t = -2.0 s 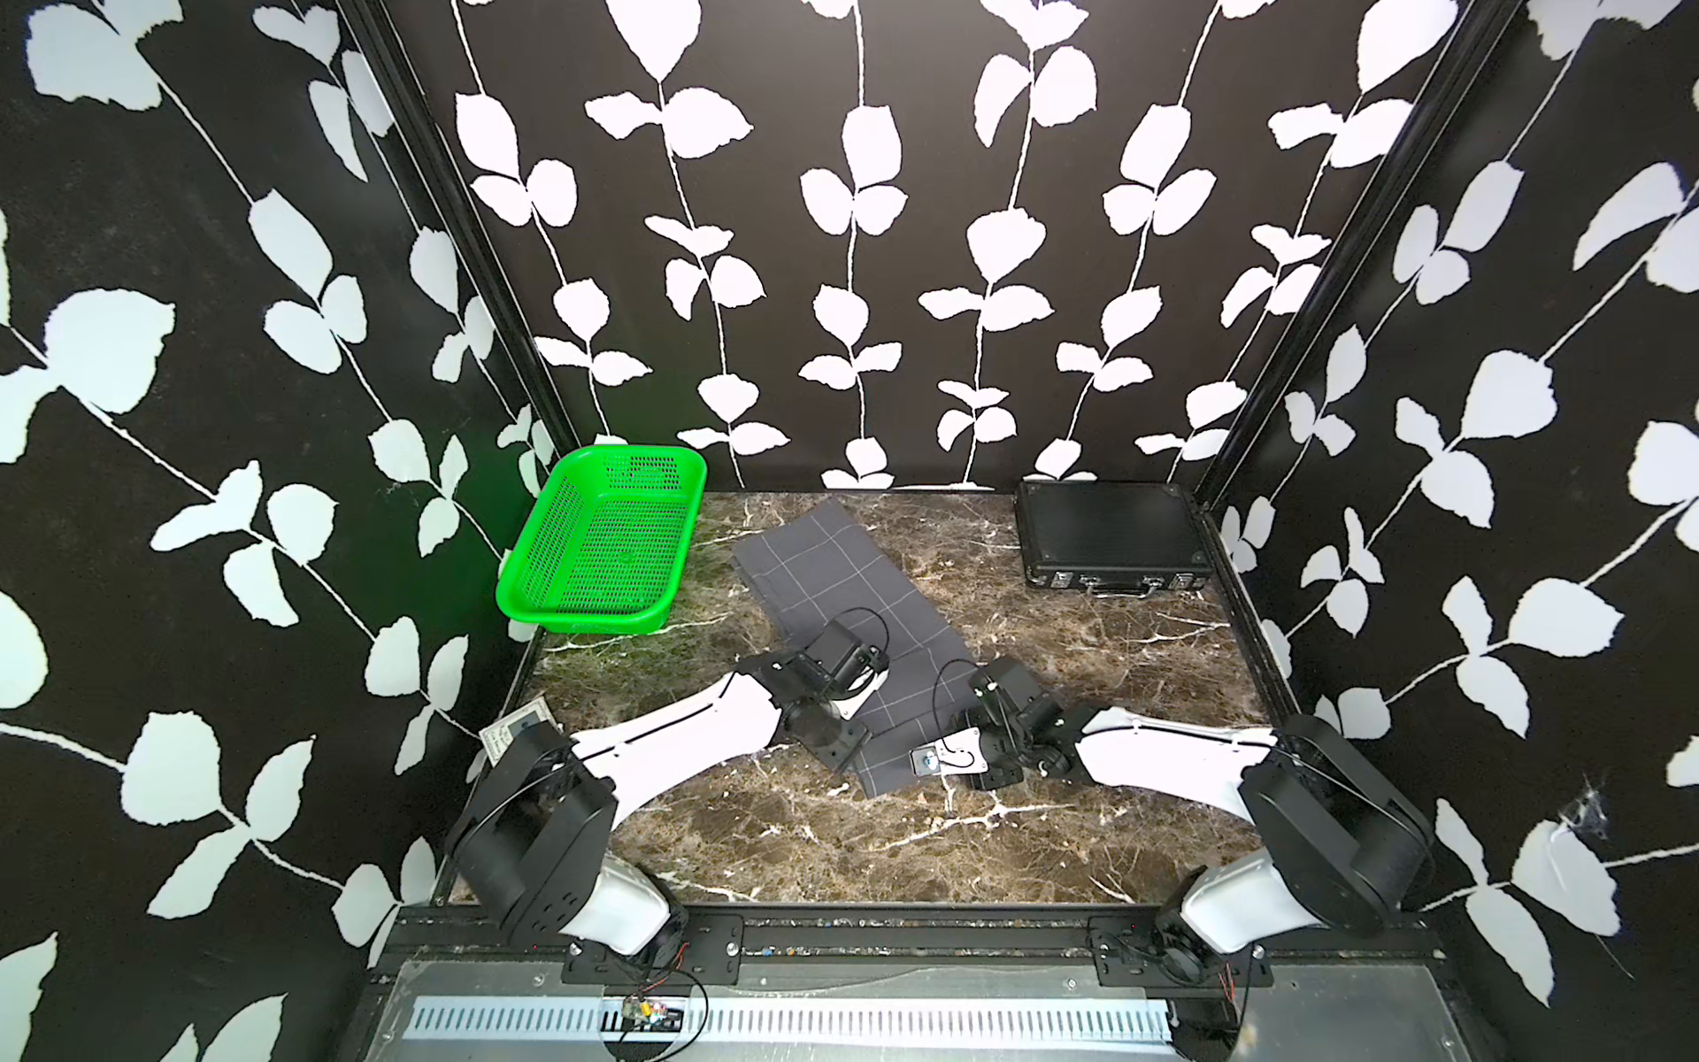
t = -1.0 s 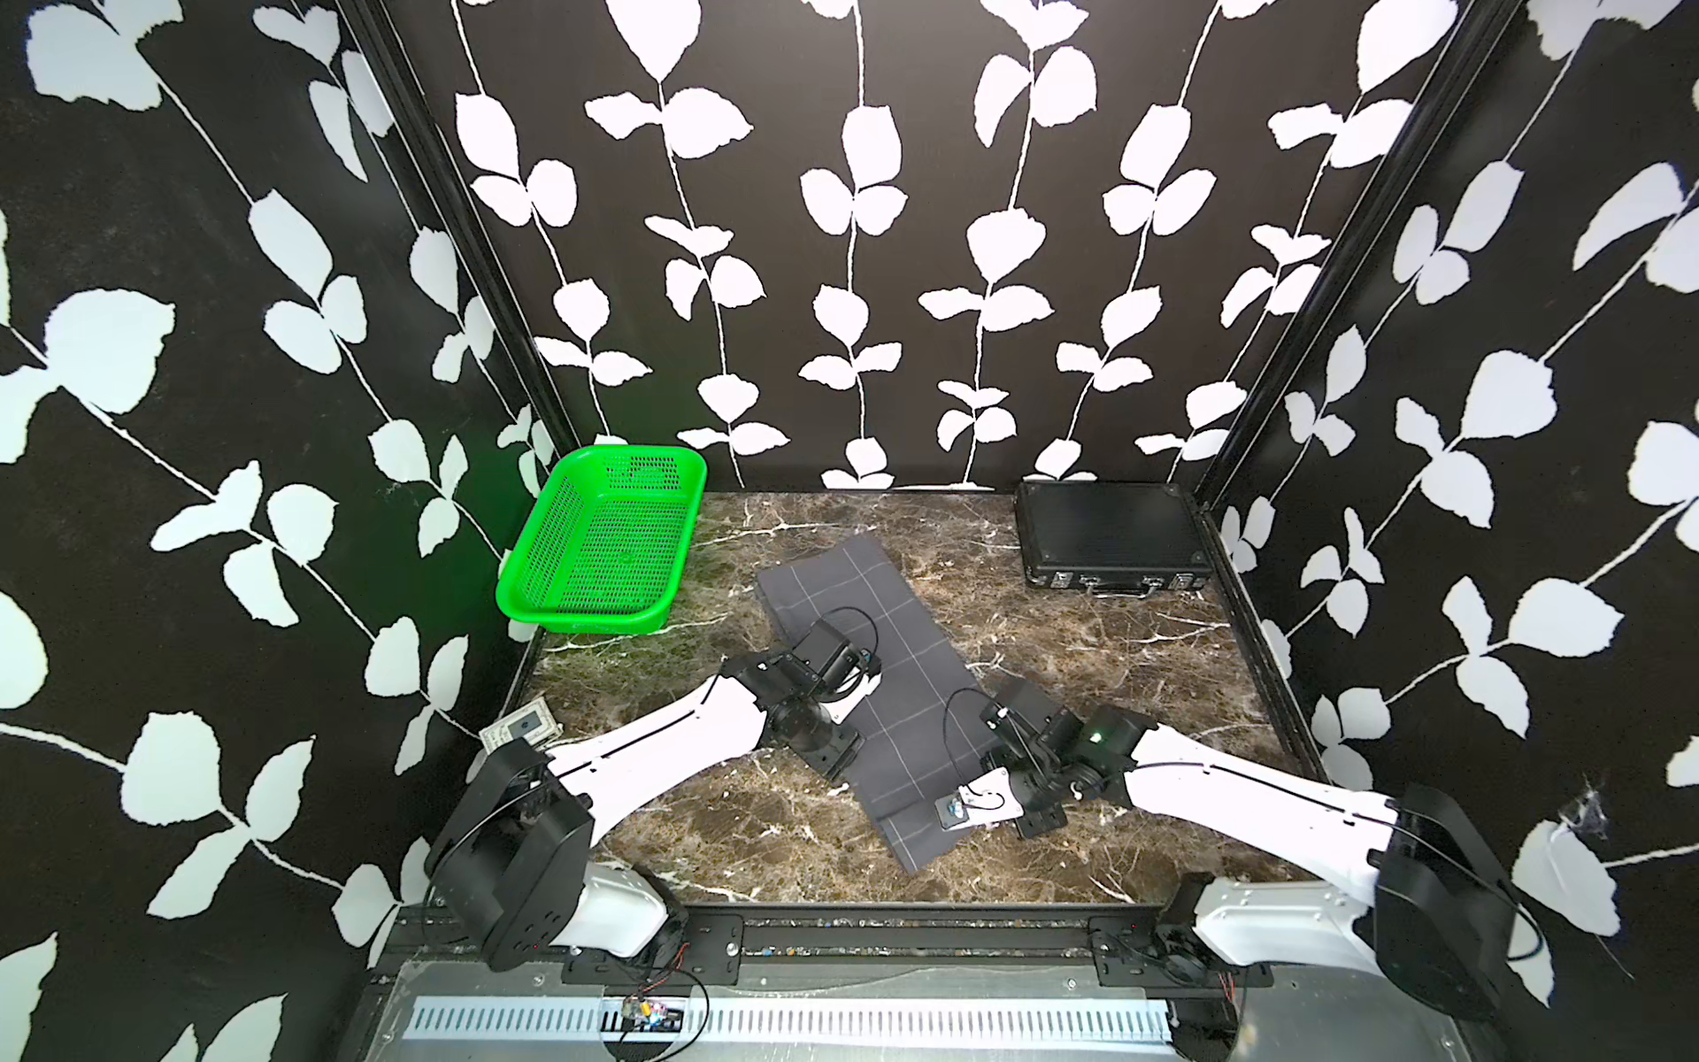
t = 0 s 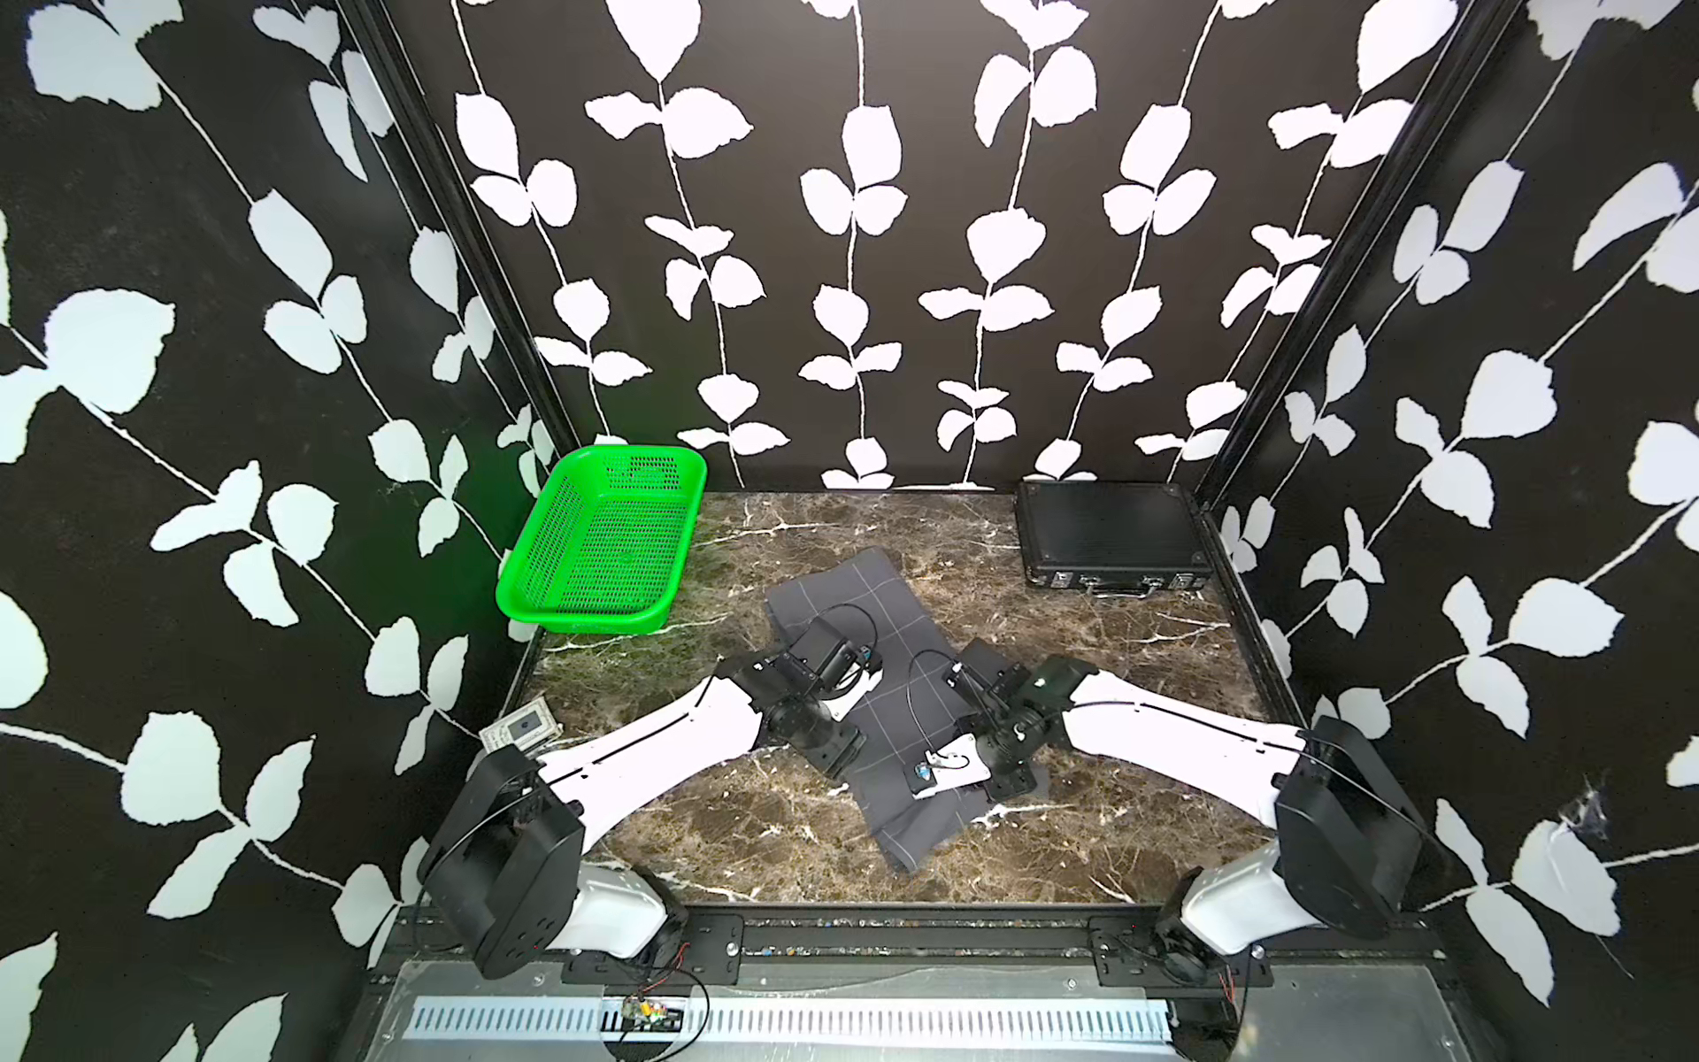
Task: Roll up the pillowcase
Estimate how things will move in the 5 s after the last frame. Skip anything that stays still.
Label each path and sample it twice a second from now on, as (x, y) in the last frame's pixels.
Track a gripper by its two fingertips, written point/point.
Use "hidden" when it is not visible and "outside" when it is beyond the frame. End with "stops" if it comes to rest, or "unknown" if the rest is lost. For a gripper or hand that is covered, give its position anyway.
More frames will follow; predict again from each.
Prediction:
left gripper: (834, 778)/(849, 762) (834, 789)/(849, 773) (859, 799)/(875, 783) (879, 807)/(895, 791) (881, 802)/(897, 786) (877, 789)/(895, 773) (900, 801)/(925, 787) (931, 820)/(963, 807) (961, 839)/(1001, 828) (966, 839)/(1006, 826) (955, 828)/(993, 812)
right gripper: (993, 799)/(985, 781) (972, 775)/(966, 757) (988, 763)/(985, 745) (1002, 752)/(1002, 733) (1008, 743)/(1008, 724) (1004, 739)/(1007, 720) (1033, 739)/(1029, 716) (1070, 740)/(1057, 711) (1107, 741)/(1086, 706) stops

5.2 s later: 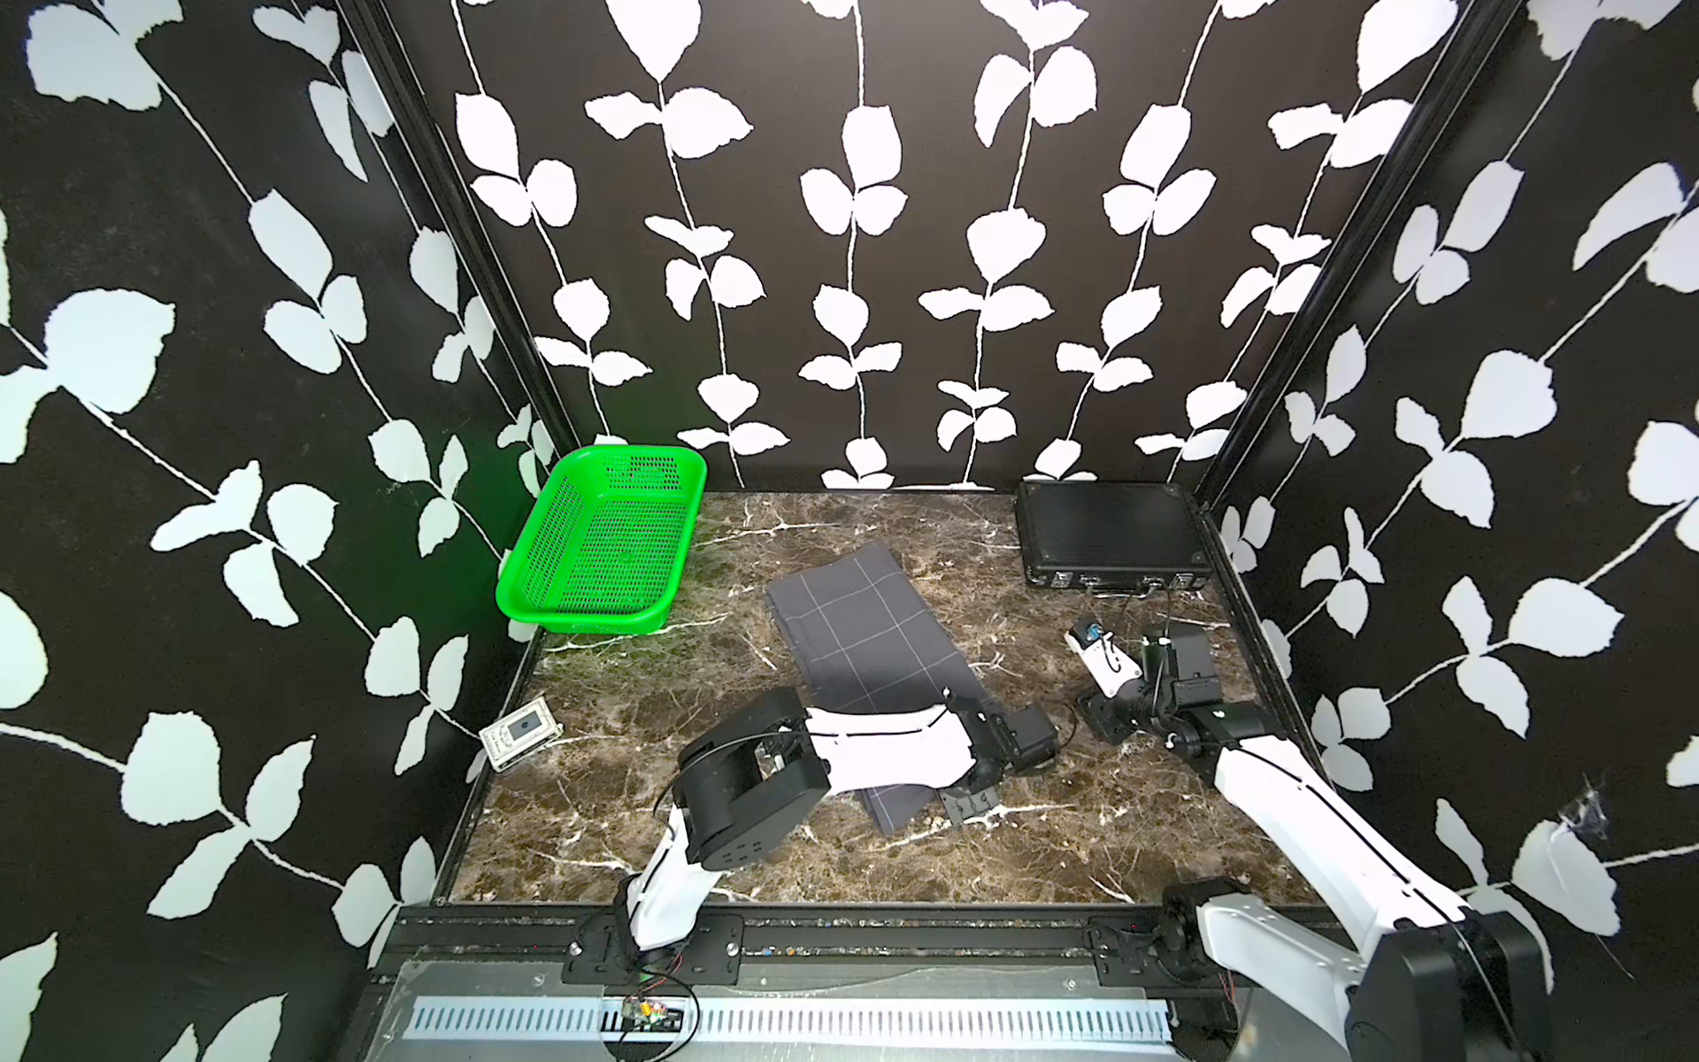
left gripper: (950, 823)/(988, 807) (972, 802)/(998, 781) (961, 767)/(977, 757) (943, 747)/(957, 739) (931, 724)/(945, 716) (915, 709)/(928, 699) (896, 704)/(913, 691) (890, 763)/(915, 748) (883, 776)/(910, 760) (898, 777)/(926, 761) (920, 780)/(948, 764)
right gripper: (1104, 738)/(1083, 704) (1104, 741)/(1083, 706) (1104, 743)/(1083, 709) (1100, 750)/(1076, 716) (1071, 745)/(1050, 713) (1029, 720)/(1010, 696) (998, 709)/(981, 690) (995, 709)/(979, 690) (1012, 703)/(994, 682) (1040, 710)/(1021, 686) (1069, 722)/(1049, 694)

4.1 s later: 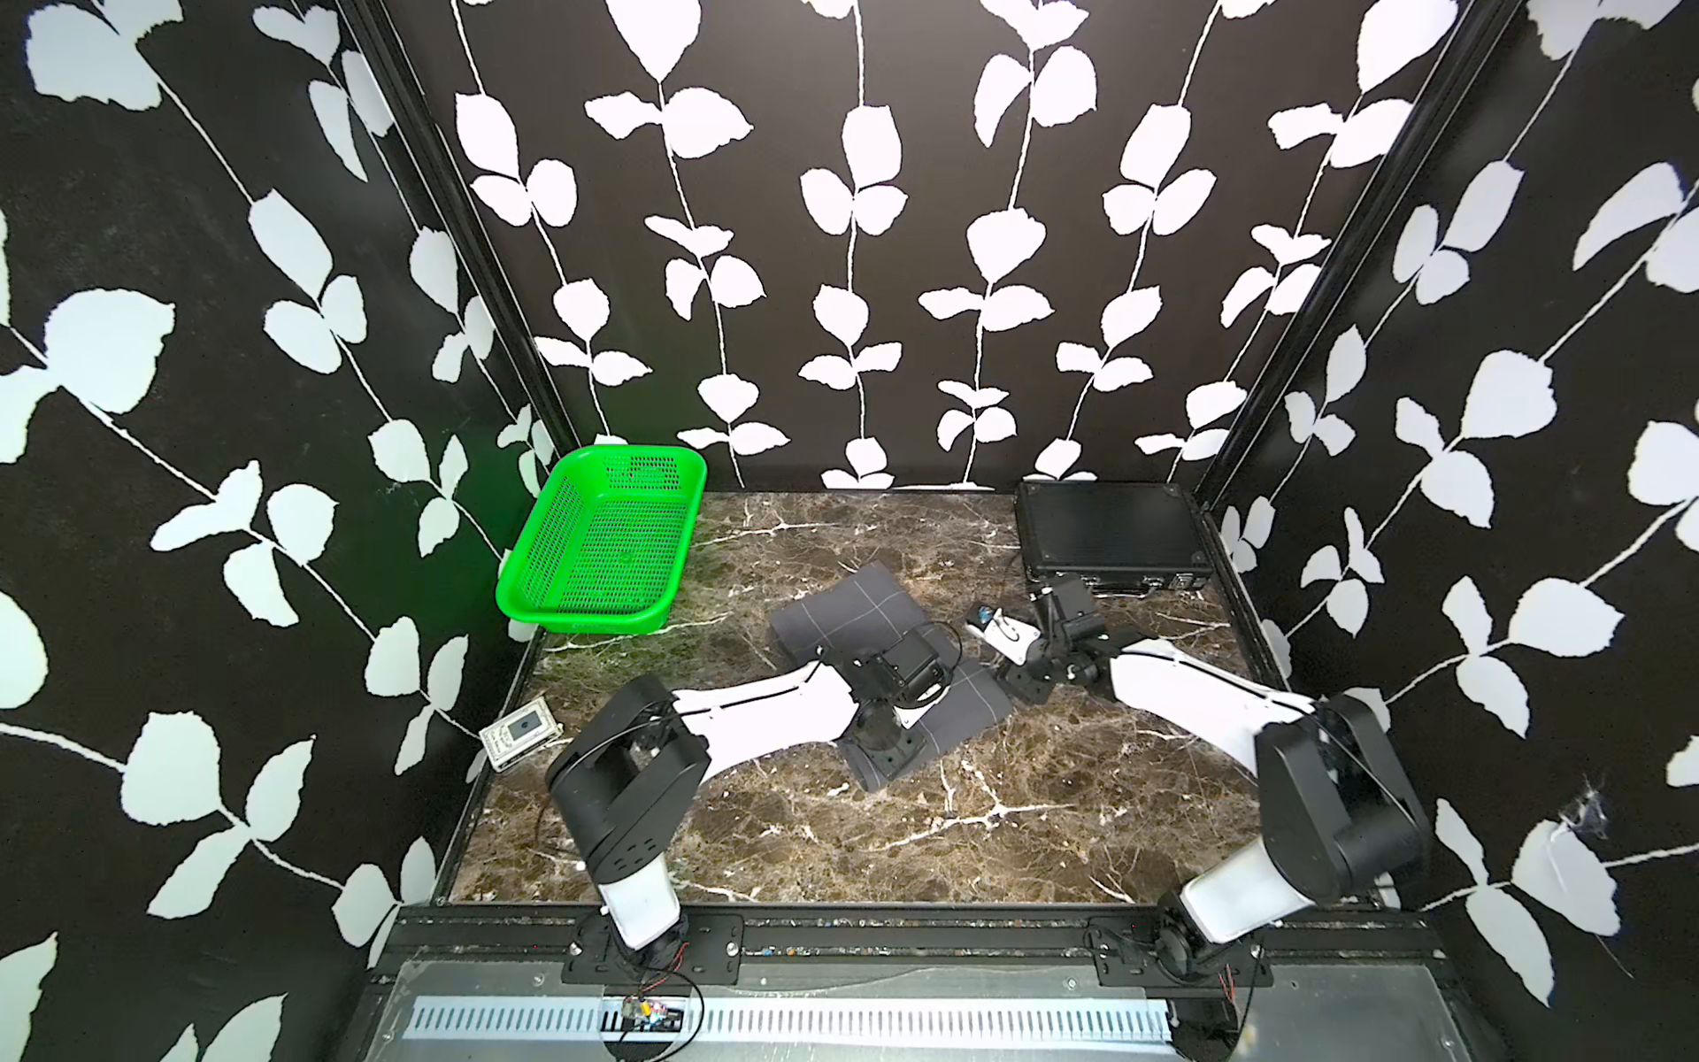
left gripper: (881, 775)/(908, 759) (903, 778)/(930, 762) (924, 781)/(952, 765) (945, 783)/(974, 767) (951, 763)/(974, 749) (957, 742)/(974, 731) (956, 725)/(969, 714) (931, 707)/(945, 696) (932, 703)/(946, 691) (938, 701)/(954, 688) (948, 735)/(966, 720)
right gripper: (1017, 701)/(998, 680) (1046, 712)/(1026, 688) (1075, 724)/(1055, 696) (1104, 735)/(1083, 704) (1103, 737)/(1082, 704) (1102, 738)/(1081, 704) (1099, 741)/(1078, 706) (1072, 743)/(1049, 711) (1046, 736)/(1024, 707) (1019, 727)/(1000, 702) (1035, 738)/(1014, 714)

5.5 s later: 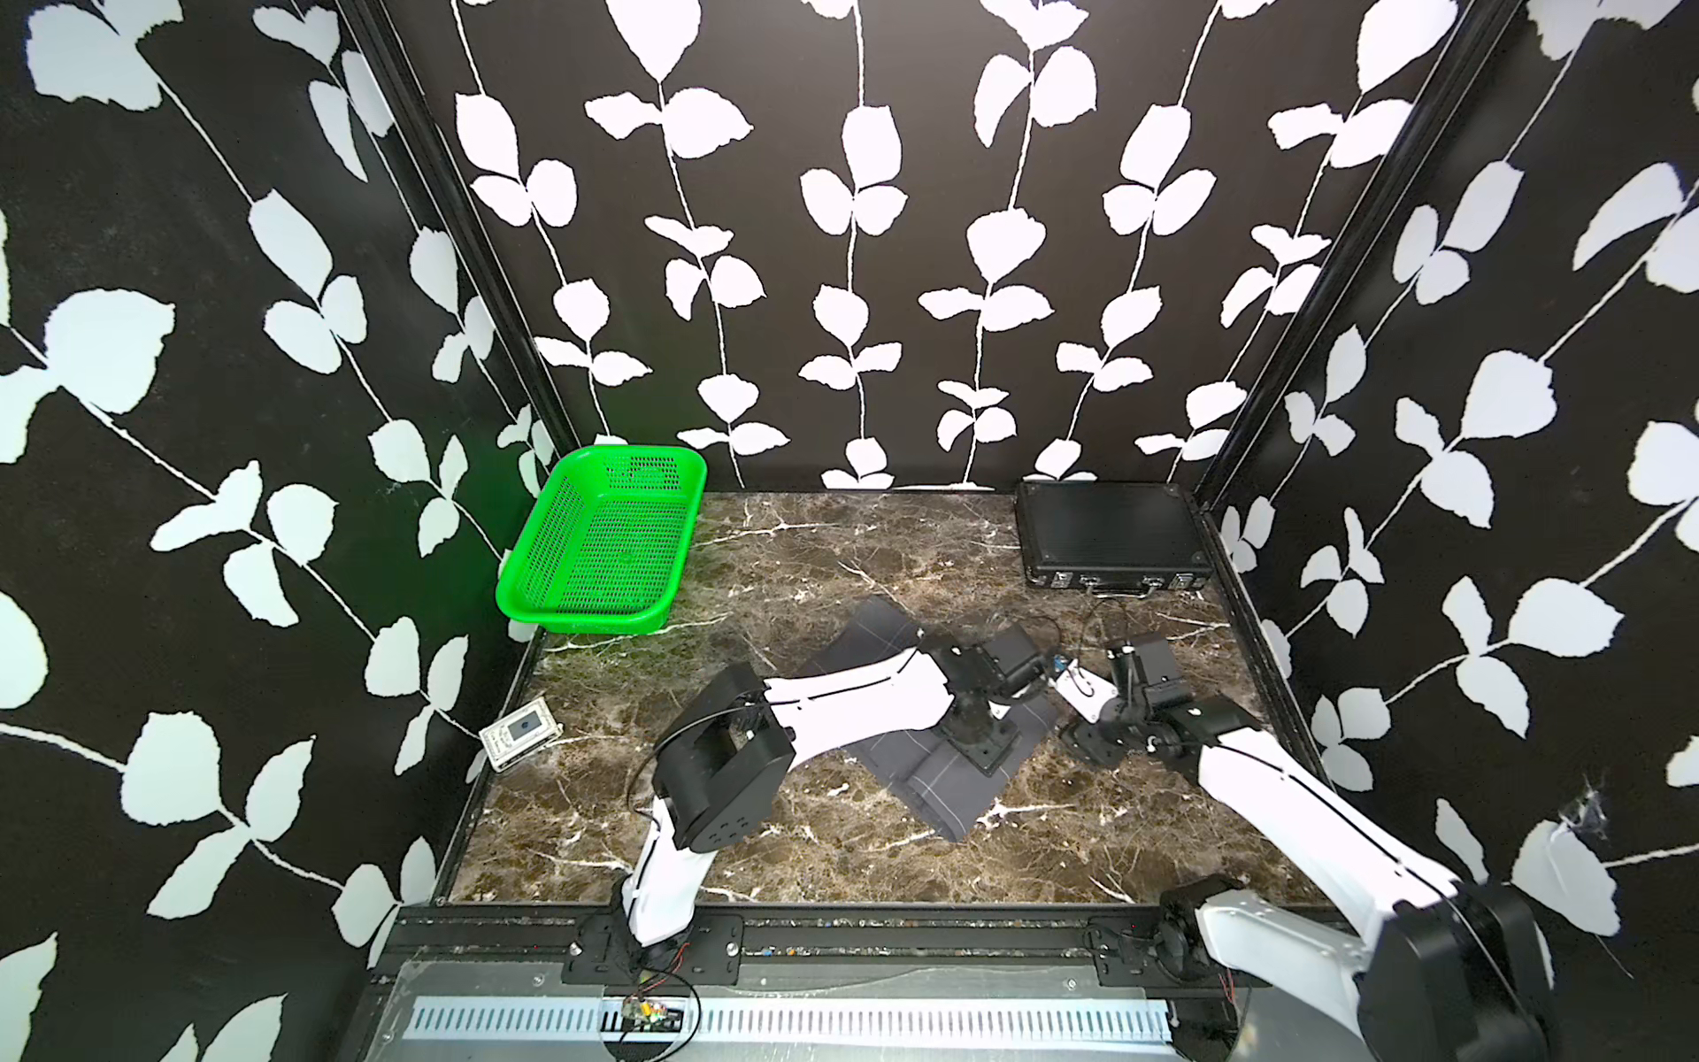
dark grey checked pillowcase: (916, 712) (918, 714) (918, 714) (917, 713) (915, 710) (907, 705) (892, 696) (881, 693) stops
left gripper: (985, 773)/(1006, 751) (1019, 820)/(1057, 802) (1003, 819)/(1037, 803) (996, 813)/(1028, 797) (985, 785)/(1010, 770) (967, 747)/(983, 734) (948, 722)/(962, 712) (930, 714)/(944, 703) (912, 715)/(927, 702) (893, 724)/(909, 711) (882, 748)/(901, 732)
right gripper: (1094, 765)/(1070, 733) (1142, 767)/(1120, 733) (1157, 770)/(1136, 733) (1158, 770)/(1137, 733) (1146, 769)/(1125, 733) (1115, 763)/(1093, 729) (1067, 745)/(1044, 713) (1013, 715)/(993, 689) (964, 691)/(946, 670) (943, 692)/(927, 674) (945, 687)/(930, 670)

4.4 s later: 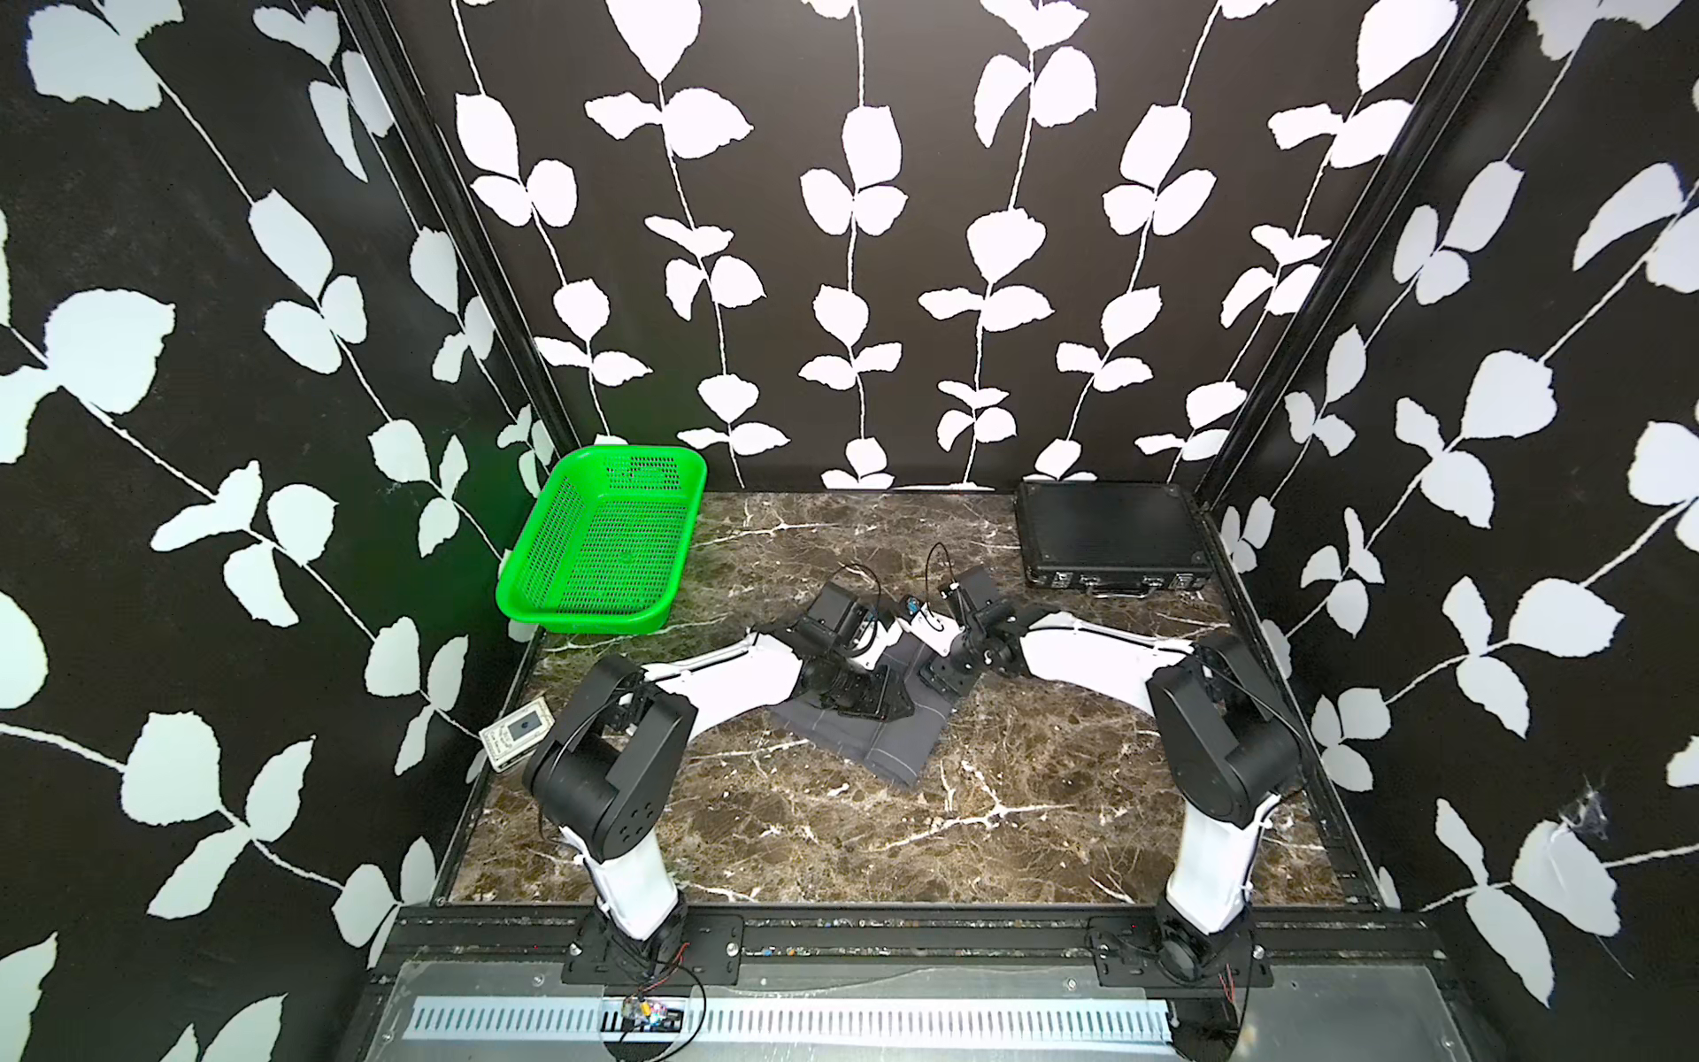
dark grey checked pillowcase: (873, 690) (872, 688) (872, 687) (870, 685) (865, 685) (865, 684) (881, 703) (929, 762) (954, 804) stops
left gripper: (895, 720)/(910, 706) (884, 743)/(903, 728) (874, 767)/(895, 750) (859, 791)/(883, 772) (835, 802)/(855, 781) (824, 785)/(840, 766) (818, 781)/(834, 763) (837, 773)/(854, 757) (896, 763)/(914, 747) (894, 759)/(912, 743) (888, 747)/(907, 730)
right gripper: (942, 693)/(926, 674) (944, 688)/(929, 671) (946, 683)/(932, 667) (956, 690)/(944, 674) (972, 736)/(965, 718) (944, 758)/(939, 739) (957, 771)/(951, 753) (1011, 821)/(1002, 802) (1034, 863)/(1021, 842) (1023, 859)/(1010, 838) (998, 839)/(989, 819)

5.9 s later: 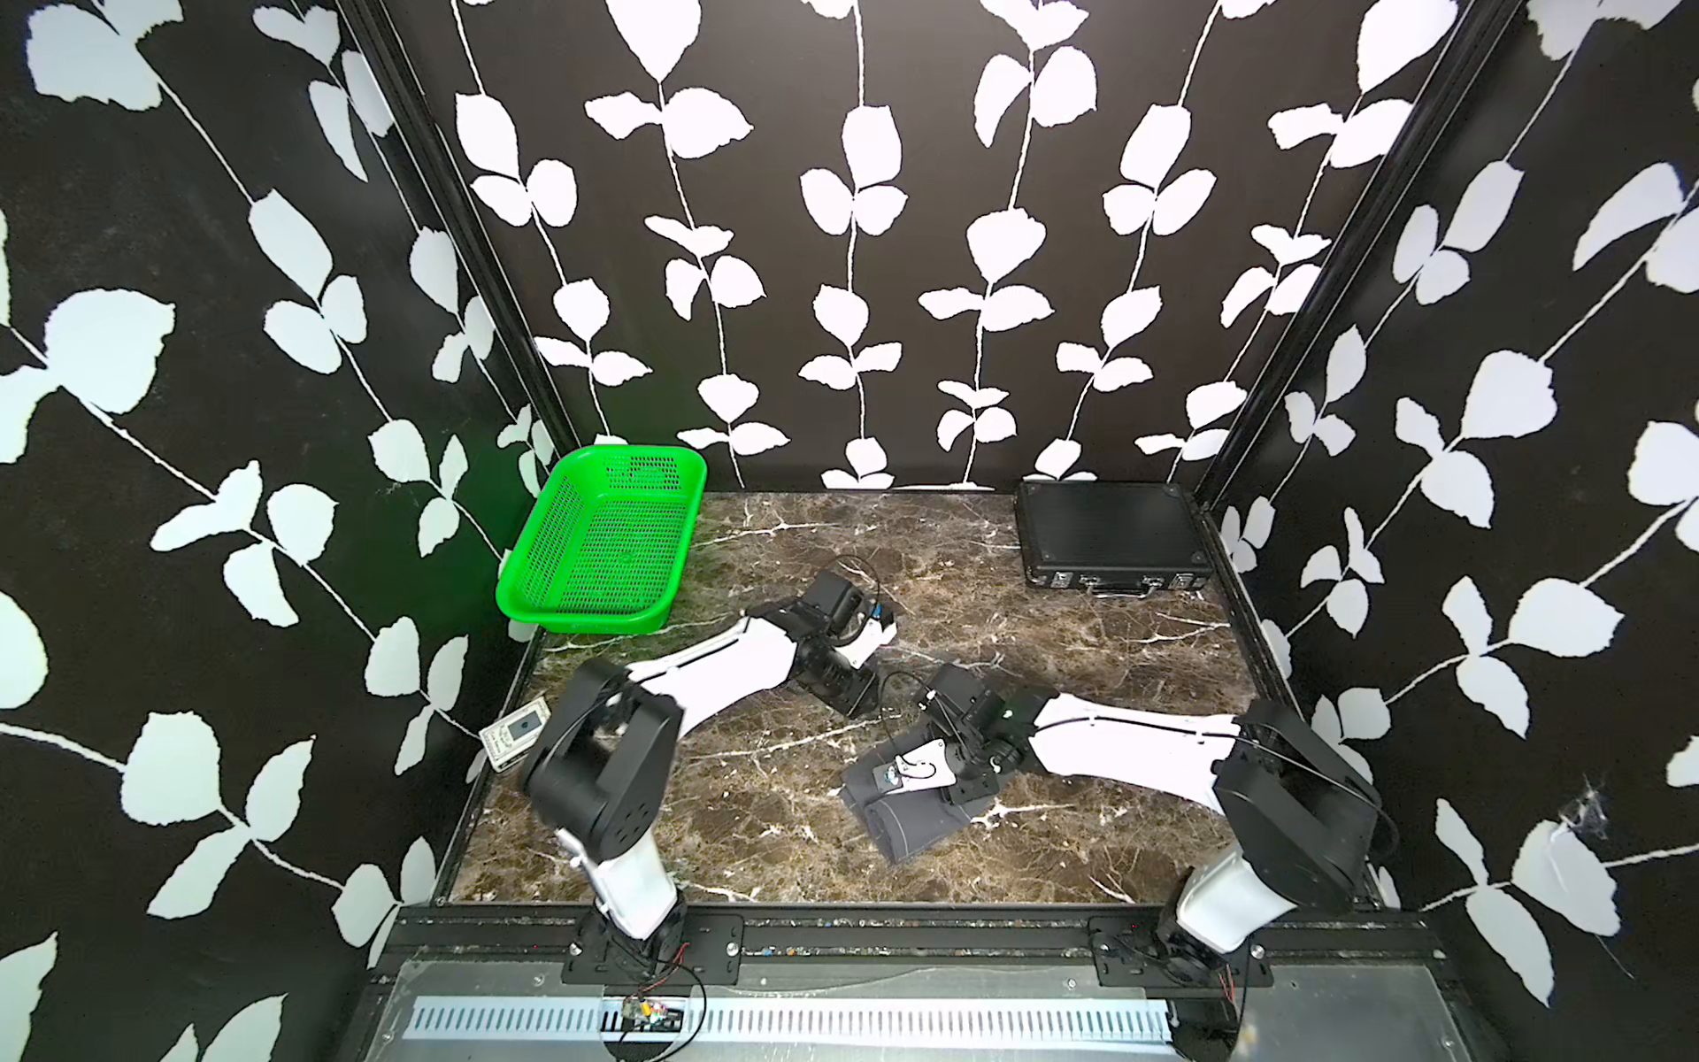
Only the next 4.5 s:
left gripper: (857, 714)/(876, 696) (874, 787)/(893, 769) (896, 828)/(916, 807) (887, 834)/(913, 815) (946, 856)/(988, 835) (965, 870)/(1005, 854) (956, 858)/(991, 845) (956, 829)/(986, 809) (941, 793)/(962, 778) (941, 771)/(956, 756)
right gripper: (953, 804)/(948, 786) (976, 782)/(975, 764) (1006, 767)/(1001, 749) (1009, 762)/(1003, 743) (1056, 735)/(1036, 709) (1077, 740)/(1053, 706) (1078, 741)/(1054, 706) (1078, 747)/(1054, 713) (1076, 757)/(1052, 723) (1043, 770)/(1019, 742)

